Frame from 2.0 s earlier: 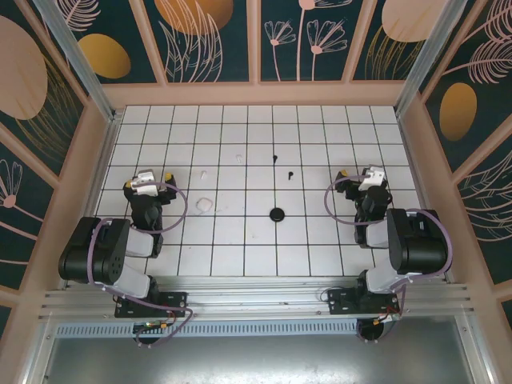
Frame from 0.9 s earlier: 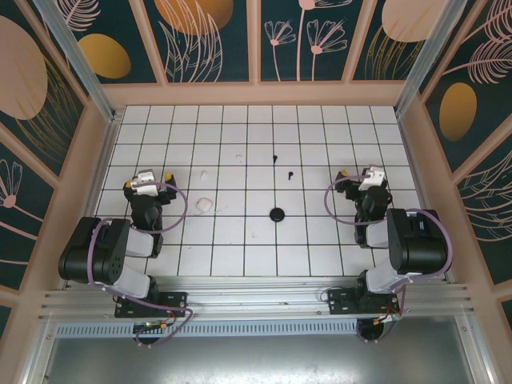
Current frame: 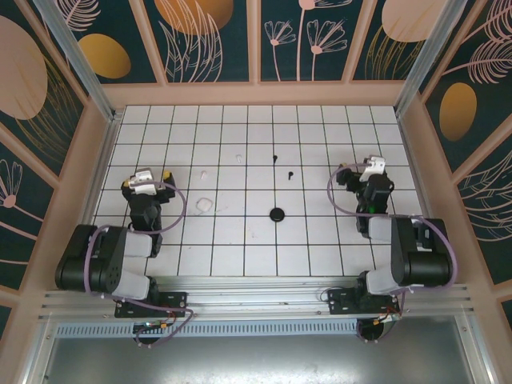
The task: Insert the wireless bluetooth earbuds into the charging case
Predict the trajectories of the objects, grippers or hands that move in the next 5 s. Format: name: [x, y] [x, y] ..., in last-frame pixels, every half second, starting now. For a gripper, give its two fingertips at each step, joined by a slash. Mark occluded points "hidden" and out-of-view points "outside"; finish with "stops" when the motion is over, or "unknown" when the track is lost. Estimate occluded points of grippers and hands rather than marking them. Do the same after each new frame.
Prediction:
round black charging case: [277, 214] [277, 214] [277, 214] [277, 214] hidden hidden hidden hidden hidden [274, 152] [270, 142]
robot's left gripper: [134, 178]/[163, 172] [135, 160]/[163, 152] [194, 176]/[219, 174] [195, 177]/[220, 174] [189, 171]/[214, 167] [207, 166]/[227, 170] [249, 171]/[263, 183] [272, 160]/[280, 168] [278, 163]/[280, 166] [268, 153]/[270, 154] [266, 145]/[266, 146]
robot's right gripper: [346, 165]/[371, 168] [306, 165]/[329, 162] [268, 205]/[288, 192] [268, 220]/[285, 207] [271, 218]/[282, 210] [266, 189]/[277, 186] [270, 159]/[280, 162] [275, 158]/[283, 163] [275, 156]/[285, 163] [284, 146]/[296, 150] [289, 146]/[294, 147]

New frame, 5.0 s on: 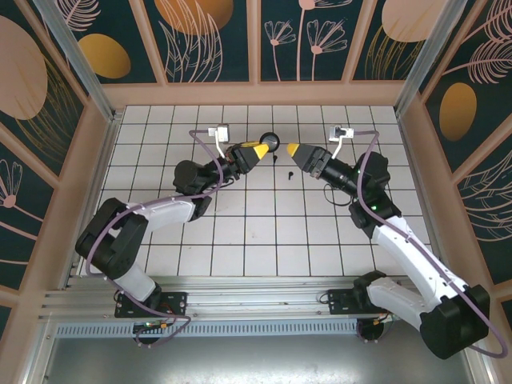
round black charging case: [270, 142] [270, 143] [270, 145] [273, 137] [274, 150] [269, 161] [268, 163] [267, 161] [266, 159] [265, 162] [263, 165]
robot's left gripper: [266, 145]/[266, 146] [268, 146]/[267, 147] [268, 148]/[268, 149] [261, 135]/[269, 140] [240, 150]/[256, 161] [256, 161]/[262, 170] [262, 160]/[264, 167] [265, 161]/[266, 167] [265, 162]/[265, 165] [264, 165]/[264, 167] [261, 168]/[262, 170]
robot's right gripper: [289, 146]/[294, 147] [277, 146]/[281, 147] [273, 146]/[274, 145] [276, 137]/[277, 135] [276, 152]/[277, 150] [272, 162]/[273, 160] [272, 164]/[272, 162] [271, 161]/[271, 159] [269, 161]/[269, 159] [268, 160]/[272, 152] [271, 153]/[277, 148]

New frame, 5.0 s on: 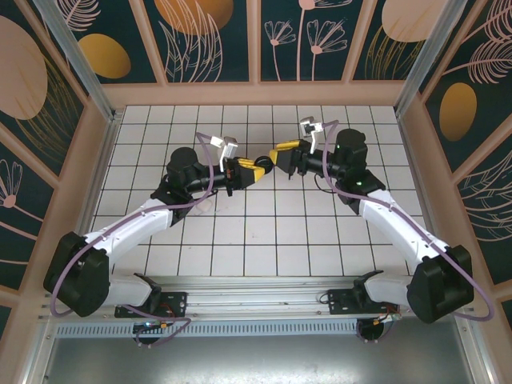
round black charging case: [263, 165] [261, 166] [263, 165] [263, 164] [258, 163] [254, 165] [252, 170] [252, 173] stops
robot's left gripper: [261, 167]/[262, 170] [258, 168]/[259, 170] [264, 168]/[264, 170] [262, 168]/[263, 171] [256, 168]/[258, 170] [251, 169]/[253, 171] [248, 174]/[250, 176] stops
robot's right gripper: [271, 153]/[277, 147] [271, 155]/[278, 150] [269, 165]/[275, 157] [271, 154]/[278, 151] [294, 146]/[303, 147] [289, 158]/[299, 162] [267, 159]/[278, 163] [269, 144]/[280, 146] [269, 153]/[278, 154] [271, 158]/[278, 159] [274, 158]/[278, 158]

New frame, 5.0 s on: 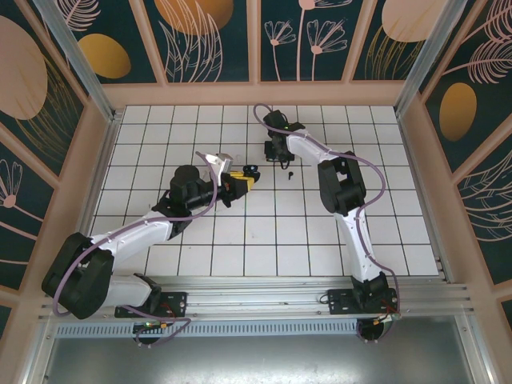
round black charging case: [250, 174] [248, 175] [245, 177] [242, 179] [238, 181] [239, 182] [241, 182] [246, 181] [254, 176] [263, 168] [265, 166]
black earbud: [274, 160] [275, 185] [274, 194] [273, 200] [272, 205] [272, 206] [272, 203] [275, 193] hidden hidden hidden
robot's left gripper: [249, 178]/[251, 179] [246, 179]/[249, 181] [246, 179]/[248, 181] [238, 183]/[240, 185] [237, 185]/[239, 187] [237, 185]/[240, 187] [239, 186]/[241, 188] [243, 183]/[245, 185] [250, 178]/[252, 181] [261, 173]/[262, 175] [265, 168]/[266, 171]
robot's right gripper: [274, 158]/[278, 158] [277, 179]/[280, 179] [269, 203]/[275, 202] [264, 200]/[274, 199] [267, 200]/[276, 199] [269, 203]/[276, 202] [270, 202]/[274, 201] [278, 181]/[280, 181] [286, 147]/[289, 147] [271, 145]/[273, 144] [261, 155]/[262, 154]

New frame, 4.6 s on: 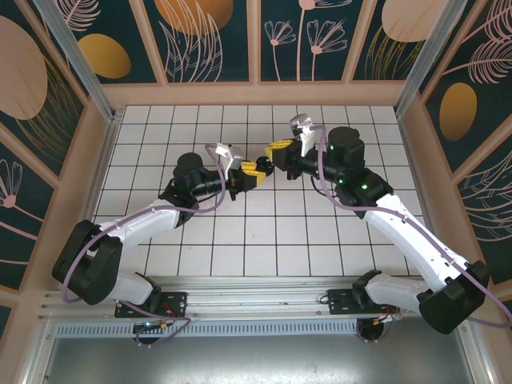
robot's right gripper: [269, 149]/[270, 147] [260, 156]/[261, 154] [259, 155]/[261, 154] [262, 157]/[263, 156] [263, 159]/[264, 157] [263, 162]/[264, 160] [260, 166]/[266, 159] [260, 158]/[268, 150] [262, 152]/[271, 145] [289, 143]/[299, 142] [303, 164]/[311, 167]

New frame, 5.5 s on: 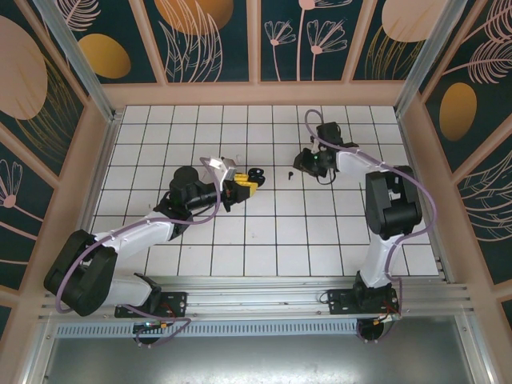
round black charging case: [256, 178] [255, 180] [255, 180] [254, 180] [253, 180] [253, 180] [255, 177] [258, 174] [260, 170] [262, 165] [262, 161]
black earbud: [258, 174] [258, 176] [257, 176] [256, 176] [256, 176] [255, 176] [257, 173] [260, 170] [263, 166] [264, 161] [264, 157]
black earbud: [290, 175] [290, 175] [290, 175] [290, 176] [289, 176] [287, 175] [287, 166] [288, 155] [287, 147] [277, 152] [270, 156]
robot's left gripper: [254, 181]/[255, 184] [253, 184]/[254, 186] [253, 183]/[254, 186] [252, 183]/[254, 186] [251, 184]/[253, 187] [251, 184]/[253, 186] [251, 184]/[253, 187] [257, 174]/[259, 176] [259, 175]/[261, 177] [262, 169]/[264, 171] [260, 164]/[261, 166]
robot's right gripper: [296, 166]/[302, 169] [293, 174]/[299, 176] [291, 172]/[296, 174] [289, 173]/[295, 175] [288, 173]/[294, 175] [287, 173]/[289, 173] [287, 174]/[288, 174] [290, 151]/[291, 151] [292, 137]/[292, 137] [279, 144]/[279, 144] [272, 151]/[272, 151]

